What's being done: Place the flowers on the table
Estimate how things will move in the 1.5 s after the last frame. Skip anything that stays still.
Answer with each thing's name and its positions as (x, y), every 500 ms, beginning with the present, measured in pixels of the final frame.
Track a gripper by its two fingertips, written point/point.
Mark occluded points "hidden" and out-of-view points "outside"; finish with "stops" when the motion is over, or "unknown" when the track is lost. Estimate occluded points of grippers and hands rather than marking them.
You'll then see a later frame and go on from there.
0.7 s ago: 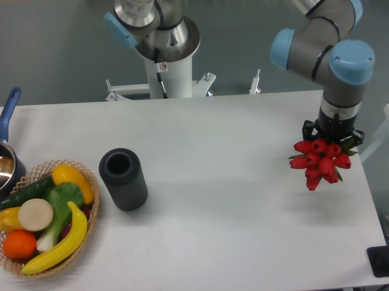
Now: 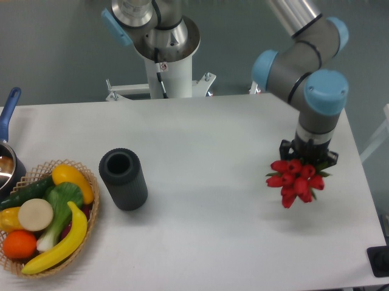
red tulip bouquet: (298, 179) (278, 192) (266, 199) (263, 198)
black gripper: (302, 170)/(311, 172) (283, 178)/(297, 181) (274, 176)/(298, 181) (276, 172)/(303, 178)

